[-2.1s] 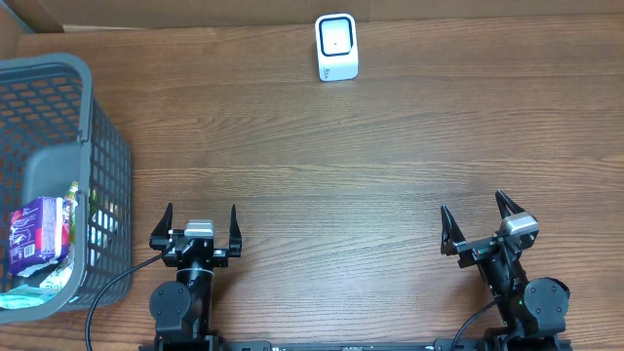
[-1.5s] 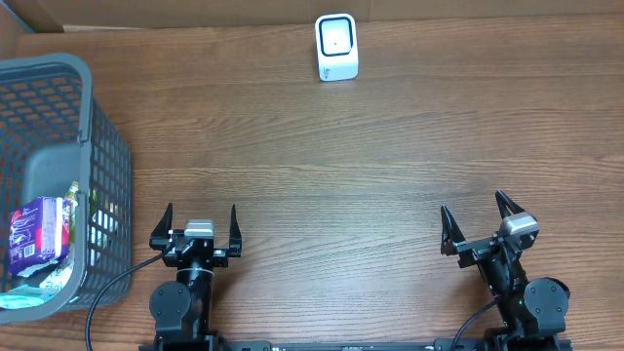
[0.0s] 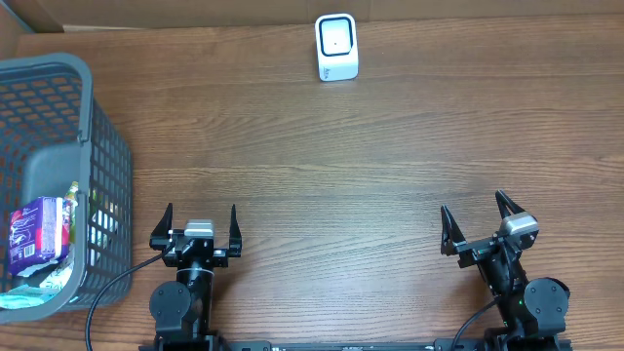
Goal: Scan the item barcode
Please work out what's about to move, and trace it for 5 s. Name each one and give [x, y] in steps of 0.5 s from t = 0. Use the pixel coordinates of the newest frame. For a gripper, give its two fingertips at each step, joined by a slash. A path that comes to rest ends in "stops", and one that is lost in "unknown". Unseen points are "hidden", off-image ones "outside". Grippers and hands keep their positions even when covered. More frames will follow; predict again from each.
robot's left gripper: [170, 207]/[223, 208] [170, 207]/[223, 208] [170, 207]/[223, 208] [170, 207]/[223, 208] [170, 207]/[223, 207] [176, 205]/[229, 207] [167, 198]/[224, 203] [161, 167]/[220, 174] [158, 125]/[218, 136] [154, 99]/[214, 112] [178, 115]/[230, 124]
robot's right gripper: [443, 207]/[494, 193] [444, 207]/[494, 193] [445, 206]/[496, 193] [445, 206]/[496, 193] [445, 206]/[496, 193] [444, 206]/[494, 193] [445, 208]/[495, 194] [455, 207]/[510, 192] [463, 203]/[522, 185] [464, 176]/[523, 161] [449, 161]/[503, 152]

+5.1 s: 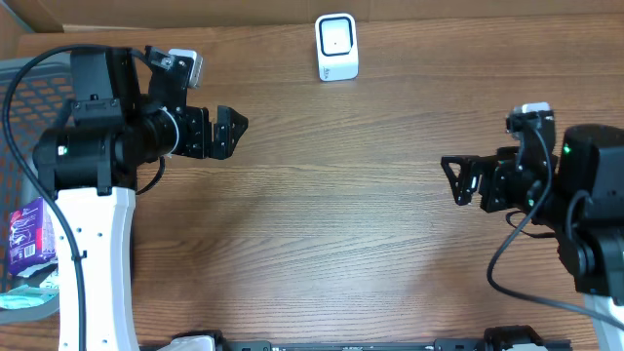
purple pad pack: [37, 235] [37, 235] [37, 235] [37, 235] [37, 235] [37, 235] [37, 235] [37, 229] [38, 221] [35, 138] [170, 78]
robot's left gripper: [182, 118]/[233, 124] [121, 119]/[177, 101] outside/[29, 145] [9, 222]/[35, 170] [2, 231]/[33, 184] [15, 231]/[55, 193] [39, 225]/[57, 211] [39, 232]/[67, 212] [50, 221]/[51, 220] outside [196, 78]/[196, 78]
robot's right gripper: [441, 162]/[492, 153] [428, 163]/[474, 155] [428, 165]/[474, 158] [428, 167]/[474, 159] [427, 166]/[471, 160] [424, 164]/[464, 161] [424, 162]/[464, 159] [424, 164]/[464, 161] [424, 164]/[464, 161] [421, 164]/[461, 161] [420, 159]/[459, 158]

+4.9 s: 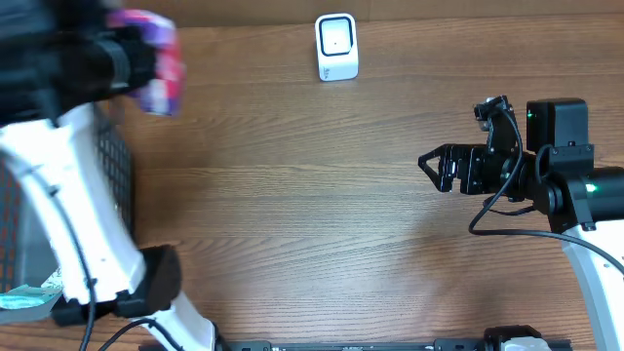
purple pad pack: [145, 61] [270, 145] [308, 164] [331, 175] stops
green and yellow pouch: hidden [67, 217] [67, 217] [67, 217] hidden [67, 217] [67, 217] [67, 217] [67, 214] [66, 202] [57, 159]
robot's left gripper: [153, 67]/[154, 67] [280, 130]/[280, 130] [313, 155]/[338, 154] [249, 57]/[305, 48] outside/[40, 110] outside/[6, 151] [20, 222]/[53, 184] [42, 210]/[82, 182] [59, 222]/[100, 204] [71, 215]/[76, 213] [50, 158]/[54, 156]
robot's right gripper: [420, 163]/[460, 161] [439, 136]/[477, 146] [450, 132]/[487, 147] [450, 132]/[487, 147] [449, 131]/[488, 148] [449, 131]/[488, 148] [449, 131]/[488, 148] [449, 131]/[488, 147] [449, 128]/[489, 144] stops

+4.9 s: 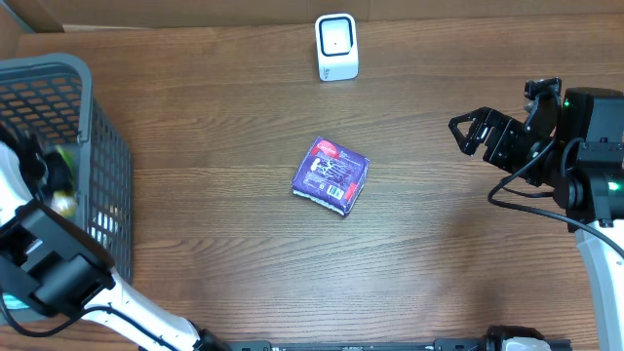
purple pad pack: [331, 175] [331, 175] [331, 175] [331, 175] [340, 177] [350, 180] stops
green and yellow pouch: [62, 181] [34, 70] [196, 92] [272, 133] [297, 156] [305, 159] stops
robot's left gripper: [62, 184]/[66, 181] [29, 84]/[33, 82] [206, 80]/[209, 79] [275, 146]/[278, 146] [294, 157]/[296, 157] [309, 161]/[312, 161] [281, 156]/[322, 157] [214, 80]/[268, 73] [34, 165]/[84, 122] [37, 225]/[66, 175] [59, 251]/[77, 202]

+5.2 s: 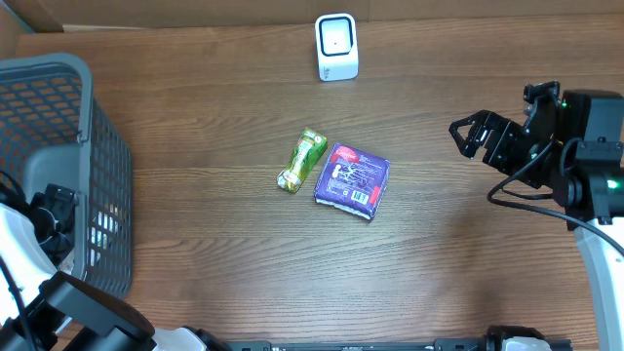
white tube with gold cap: [76, 255] [76, 255] [76, 255] [75, 254] [73, 251] [72, 250] hidden [76, 238] [74, 222] [31, 163] [102, 154]
robot's left gripper: [62, 254]/[79, 206] [64, 251]/[92, 212] [53, 240]/[98, 214] [65, 233]/[113, 228] [78, 236]/[121, 233] [78, 219]/[87, 217] [89, 250]/[118, 222] [91, 260]/[118, 227] [97, 229]/[97, 229] outside [143, 80]/[143, 80]

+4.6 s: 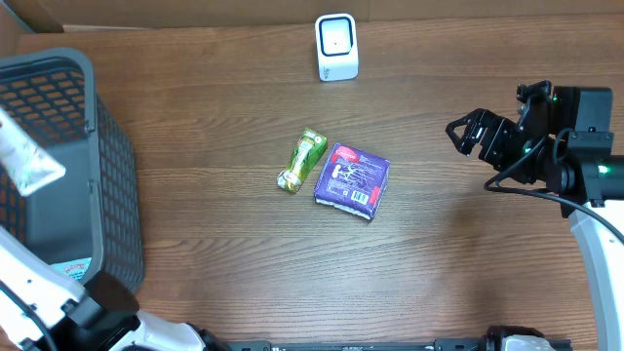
green and yellow pouch: [302, 160] [302, 160] [302, 160] [304, 161] [313, 162] stops
white tube with gold cap: [20, 149] [122, 155] [224, 161] [272, 169] [284, 171] stops
robot's left gripper: outside [182, 88]/[183, 88] [261, 135]/[261, 135] [272, 153]/[272, 153] [283, 167]/[301, 165] [254, 110]/[282, 107] [70, 133]/[100, 116] [31, 233]/[45, 202] [69, 279]/[86, 231] [77, 288]/[93, 247] [78, 272]/[79, 271]

